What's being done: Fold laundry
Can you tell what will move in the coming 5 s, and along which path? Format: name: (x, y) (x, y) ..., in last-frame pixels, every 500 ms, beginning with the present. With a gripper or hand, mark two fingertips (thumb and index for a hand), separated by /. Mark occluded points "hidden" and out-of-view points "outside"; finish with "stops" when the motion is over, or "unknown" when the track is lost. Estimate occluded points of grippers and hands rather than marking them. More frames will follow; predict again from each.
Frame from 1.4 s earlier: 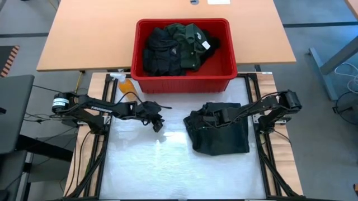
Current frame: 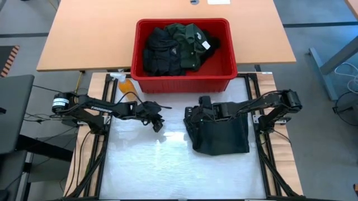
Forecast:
robot's right gripper: (191, 108)/(191, 108) (191, 108)/(191, 108) (191, 109)/(191, 109) (187, 112)/(188, 112) (187, 113)/(187, 113) (187, 113)/(187, 113) (185, 110)/(185, 110) (183, 105)/(183, 105) (183, 105)/(183, 105) (178, 103)/(178, 103) (175, 106)/(175, 105)

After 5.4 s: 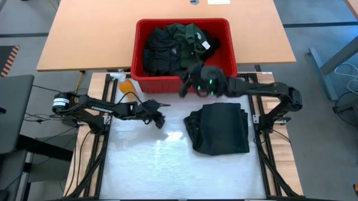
dark navy shorts: (162, 54) (162, 54) (162, 54) (162, 54) (167, 54) (185, 74) (194, 99) (200, 105) stops
human hand: outside (206, 194)/(213, 189) (190, 176)/(196, 170) (181, 169)/(186, 162) (181, 174)/(187, 167) outside outside outside outside outside outside
robot's left gripper: (162, 113)/(165, 116) (156, 110)/(159, 113) (158, 115)/(161, 117) (157, 114)/(160, 116) (154, 110)/(157, 113) (159, 108)/(160, 112) (161, 112)/(162, 116) (167, 111)/(169, 113) (170, 112)/(171, 114) (173, 100)/(173, 103) (174, 74)/(177, 82)
robot's right gripper: (177, 69)/(178, 69) (190, 46)/(193, 45) (176, 51)/(181, 47) (175, 53)/(178, 51) (169, 39)/(169, 39) (199, 73)/(198, 72) (205, 133)/(204, 133) (221, 144)/(221, 143) (219, 141)/(218, 138) (224, 133)/(225, 130) (214, 100)/(216, 96)

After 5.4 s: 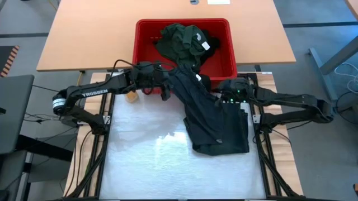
dark navy shorts: (199, 104) (199, 104) (200, 105) (203, 120) (205, 129) (204, 129) (201, 128) (195, 125) (188, 122) (187, 123) (185, 123)
robot's left gripper: (174, 75)/(178, 84) (171, 78)/(175, 87) (168, 86)/(170, 94) (168, 106)/(170, 113) (175, 106)/(179, 112) (182, 109)/(186, 115) (179, 116)/(179, 116) (163, 107)/(163, 107) (159, 113)/(159, 113) (159, 112)/(159, 112) (158, 117)/(158, 117)
robot's right gripper: (206, 98)/(209, 90) (202, 98)/(203, 96) (212, 135)/(212, 135) (228, 163)/(228, 162) (229, 162)/(228, 160) (229, 159)/(228, 158) (222, 148)/(221, 146) (208, 130)/(206, 126) (213, 116)/(212, 108) (211, 116)/(211, 109) (204, 105)/(204, 105)

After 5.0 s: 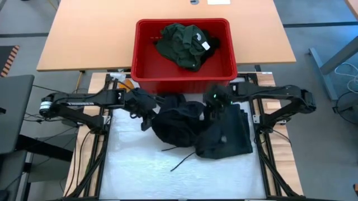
dark navy shorts: (185, 123) (158, 92) (159, 103) (160, 115) (162, 126) (161, 127) (161, 127) (160, 128) (160, 130) (162, 133) (163, 134)
robot's left gripper: (158, 117)/(158, 117) (128, 90)/(128, 90) (124, 102)/(124, 102) (161, 140)/(161, 140) (164, 152)/(164, 156) (156, 152)/(155, 158) (151, 154)/(149, 160) (154, 156)/(152, 162) (156, 166)/(156, 167) (153, 170)/(153, 170) (150, 170)/(150, 170)
robot's right gripper: (204, 105)/(204, 105) (173, 54)/(173, 54) (176, 77)/(176, 76) (195, 113)/(196, 112) (204, 113)/(204, 113) (202, 114)/(202, 113) (200, 113)/(201, 112) (200, 113)/(201, 112) (206, 121)/(207, 120) (208, 130)/(211, 126) (214, 122)/(221, 122)

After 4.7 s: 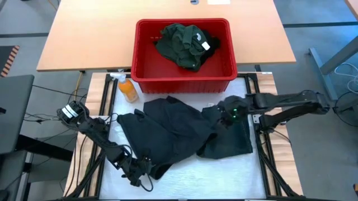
dark navy shorts: (163, 134) (163, 135) (163, 135) (160, 135) (158, 133) (155, 132) (153, 131) stops
robot's left gripper: (151, 170)/(151, 170) (150, 170)/(150, 170) (149, 171)/(149, 171) (148, 172)/(148, 172) (144, 163)/(144, 163) (141, 154)/(141, 154) (145, 146)/(145, 146) (151, 146)/(151, 146) (151, 147)/(151, 147) (152, 143)/(152, 143) (153, 142)/(153, 142)
robot's right gripper: (211, 129)/(214, 125) (211, 127)/(218, 128) (208, 137)/(215, 137) (205, 135)/(205, 134) (191, 126)/(192, 126) (168, 130)/(168, 130) (154, 144)/(154, 143) (155, 147)/(156, 146) (152, 148)/(155, 145) stops

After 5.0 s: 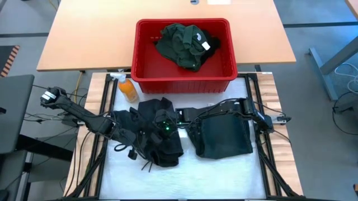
dark navy shorts: (150, 131) (149, 137) (149, 137) (149, 137) (149, 137) (152, 138) (153, 140) (145, 145) (138, 149) (136, 149) (143, 146)
robot's left gripper: (153, 142)/(153, 142) (154, 139)/(154, 139) (146, 133)/(147, 133) (156, 122)/(161, 124) (162, 115)/(168, 118) (171, 119)/(172, 119) (164, 124)/(164, 124) (136, 138)/(136, 138) (130, 141)/(130, 141) (129, 141)/(129, 141) (134, 137)/(134, 137)
robot's right gripper: (152, 145)/(156, 144) (152, 145)/(157, 143) (164, 131)/(167, 128) (186, 114)/(188, 112) (191, 118)/(193, 115) (192, 116)/(193, 113) (190, 116)/(191, 113) (176, 124)/(177, 121) (157, 133)/(156, 129) (149, 141)/(148, 137) (168, 133)/(168, 133)

